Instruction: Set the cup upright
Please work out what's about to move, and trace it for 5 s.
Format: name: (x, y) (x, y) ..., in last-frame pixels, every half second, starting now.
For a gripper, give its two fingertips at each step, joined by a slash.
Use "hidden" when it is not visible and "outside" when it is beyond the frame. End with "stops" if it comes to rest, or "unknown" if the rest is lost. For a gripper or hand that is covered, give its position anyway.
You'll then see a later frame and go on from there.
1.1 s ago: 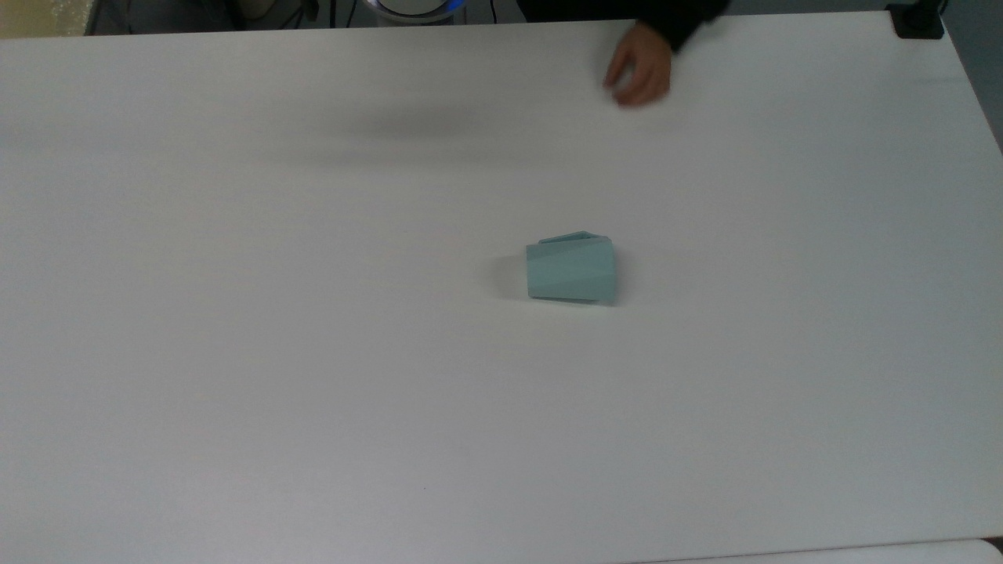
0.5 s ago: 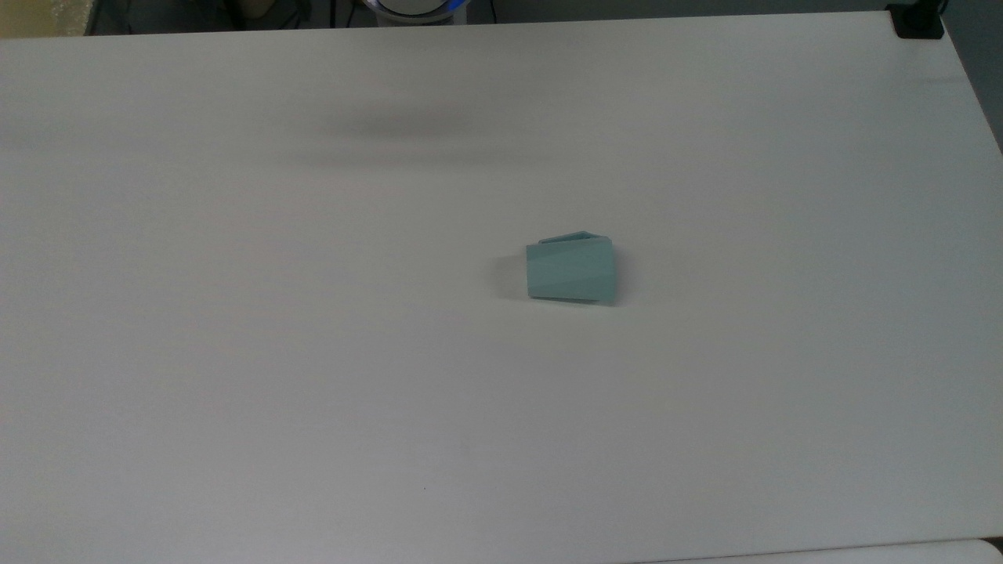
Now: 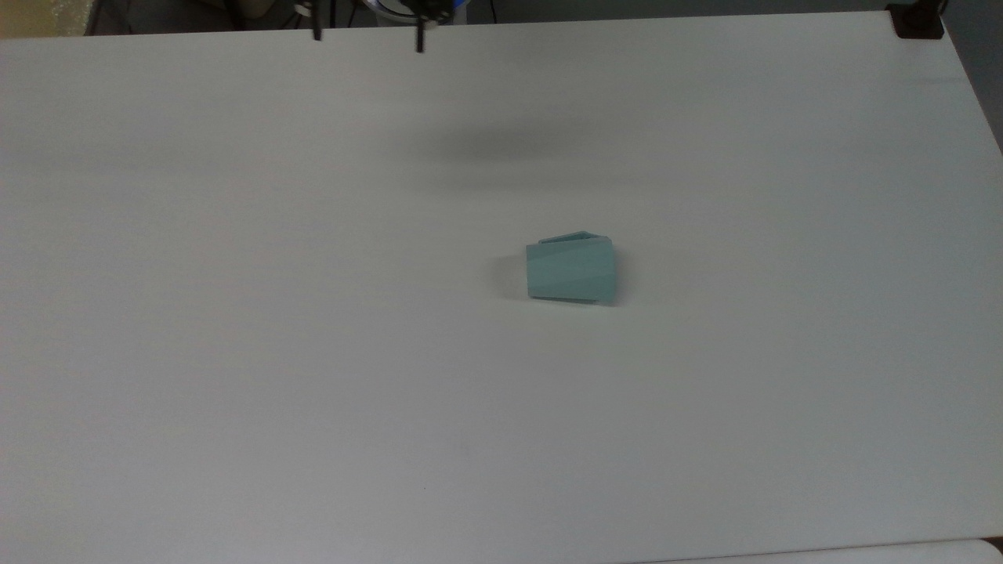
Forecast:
robot gripper: (317, 39)/(420, 50) (457, 70)/(550, 88) (544, 146)/(613, 159) (580, 195)/(634, 210) (615, 219)/(658, 233) (601, 226)/(636, 253) (585, 234)/(616, 266) (573, 248)/(598, 275) (564, 258)/(581, 277) (558, 258)/(569, 270) (554, 249)/(565, 260)

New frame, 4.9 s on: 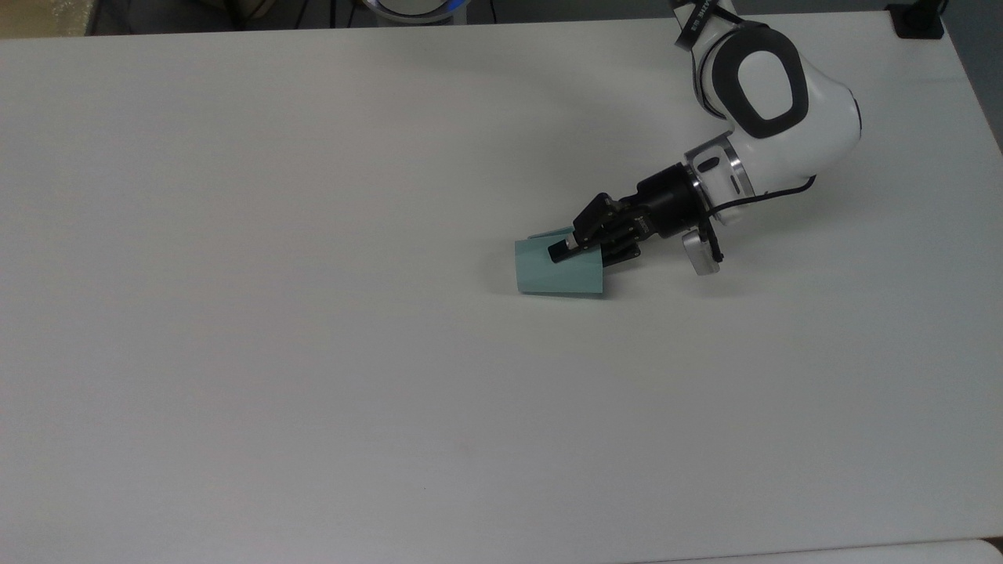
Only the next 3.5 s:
teal faceted cup: (561, 263) (569, 246) (566, 231) (513, 201) (449, 197) (432, 218) (431, 227) (431, 233)
robot gripper: (553, 255)/(564, 268) (557, 232)/(568, 241) (541, 220)/(553, 227) (480, 196)/(494, 199) (427, 202)/(440, 198) (409, 224)/(421, 219) (402, 231)/(421, 229) (368, 218)/(428, 233)

